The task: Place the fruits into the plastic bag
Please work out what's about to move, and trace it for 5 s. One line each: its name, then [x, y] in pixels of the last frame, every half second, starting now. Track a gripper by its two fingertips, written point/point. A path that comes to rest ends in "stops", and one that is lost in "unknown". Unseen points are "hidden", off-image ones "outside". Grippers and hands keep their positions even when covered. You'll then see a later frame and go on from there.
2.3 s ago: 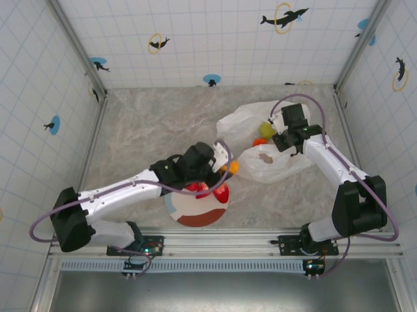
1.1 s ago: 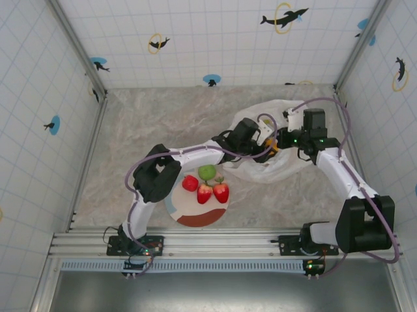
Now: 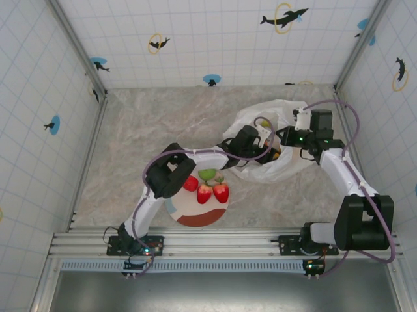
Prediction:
robot's left gripper: [271, 150]/[282, 157] [269, 149]/[282, 156] [260, 138]/[275, 145] [250, 143]/[264, 151] [225, 159]/[239, 167] [243, 174]/[253, 182] [263, 188]/[267, 194] [237, 165]/[249, 177] [182, 162]/[202, 166] [196, 165]/[216, 172] [201, 168]/[218, 175]
robot's right gripper: [277, 132]/[277, 132] [280, 133]/[280, 133] [279, 135]/[279, 135] [279, 136]/[279, 136] [278, 139]/[278, 139] [277, 139]/[277, 139] [275, 139]/[276, 139] [268, 140]/[269, 140] [268, 139]/[268, 139] [270, 142]/[270, 142] [270, 143]/[271, 143]

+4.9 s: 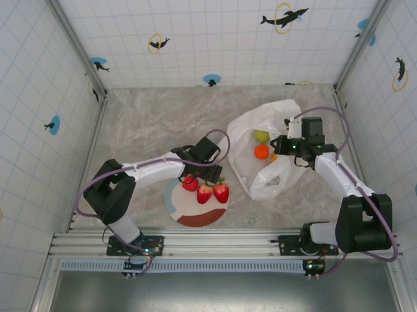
round green fruit: hidden hidden hidden [240, 158] [253, 151] stops
robot's left gripper: [200, 168]/[218, 175] [202, 168]/[217, 174] [200, 160]/[215, 165] [244, 154]/[256, 161] [247, 154]/[259, 161] [248, 144]/[261, 150] [245, 145]/[261, 153] [240, 145]/[257, 153] [227, 156]/[244, 162] [199, 159]/[218, 164] [180, 172]/[200, 176]

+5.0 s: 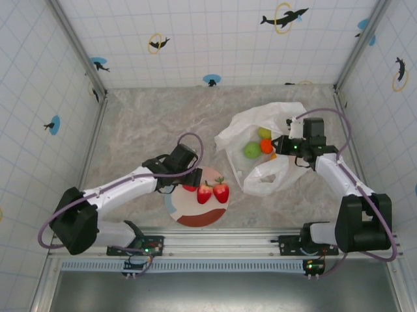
small round red fruit: [190, 183] [190, 183] [190, 183] hidden [204, 159] [245, 158] [256, 166] [259, 169] stops
robot's left gripper: [180, 172]/[200, 176] [180, 177]/[198, 182] [177, 179]/[195, 184] [178, 180]/[191, 184] [208, 155]/[220, 159] [243, 158]/[254, 162] [250, 165]/[262, 169] [260, 158]/[274, 162] [253, 159]/[268, 163] [232, 155]/[247, 159] [199, 170]/[218, 176]

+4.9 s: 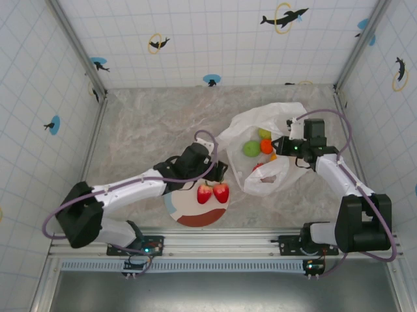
red-yellow apple: [205, 193] [205, 193] hidden hidden hidden hidden [238, 150] [263, 142] hidden hidden hidden
robot's left gripper: [209, 162]/[227, 167] [194, 183]/[212, 190] [191, 186]/[207, 192] [191, 188]/[207, 193] [192, 189]/[206, 193] [193, 181]/[205, 184] [235, 147]/[247, 153] [257, 136]/[268, 143] [251, 126]/[261, 133] [250, 124]/[262, 133] [250, 123]/[265, 132]

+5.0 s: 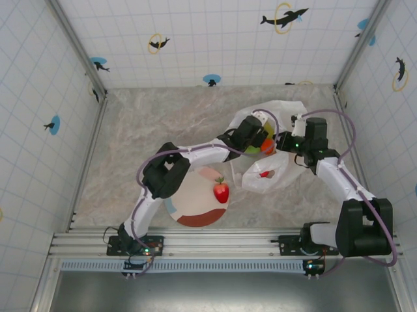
large red strawberry: [221, 191] [221, 191] [221, 191] [221, 191] [221, 192] [222, 192] [222, 192] [221, 191] hidden [234, 168] [258, 146]
robot's left gripper: [250, 123]/[265, 132] [251, 136]/[265, 145] [237, 150]/[251, 159] [210, 174]/[227, 181] [208, 186]/[226, 189] [212, 190]/[228, 192] [216, 186]/[233, 190] [211, 187]/[226, 192] [211, 182]/[225, 187] [237, 156]/[251, 162] [256, 142]/[268, 148]

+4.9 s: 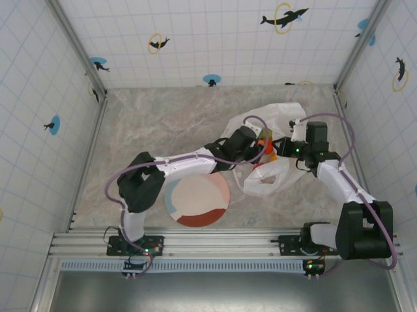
white plastic bag: [267, 148] [268, 147] [268, 146] [268, 146] [268, 146] [268, 146] [268, 146] [268, 146] [267, 146] [267, 145] [261, 139]
yellow-orange mango: [276, 159] [276, 158] [276, 158] [276, 158] [276, 158] [276, 158] [276, 158] [275, 158] [270, 160] [270, 153] [266, 142]
red-yellow apple: hidden hidden hidden hidden hidden [251, 136] [251, 136] [253, 136] [266, 139] hidden hidden
large red strawberry: [257, 146] [266, 142] hidden hidden hidden [262, 136] [262, 136] [260, 137] [249, 139] [259, 144] [247, 132]
robot's left gripper: [252, 144]/[264, 150] [260, 135]/[272, 141] [258, 131]/[272, 139] [257, 131]/[273, 139] [255, 144]/[269, 153] [245, 149]/[259, 157] [222, 170]/[237, 173] [234, 169]/[243, 171] [242, 165]/[242, 165] [247, 147]/[247, 147] [234, 119]/[234, 119]
robot's right gripper: [272, 143]/[272, 143] [274, 138]/[274, 138] [275, 137]/[275, 137] [275, 137]/[275, 137] [275, 138]/[275, 138] [275, 138]/[275, 138] [275, 138]/[275, 138] [275, 138]/[275, 138] [277, 137]/[277, 137] [287, 121]/[287, 121] [293, 110]/[294, 110]

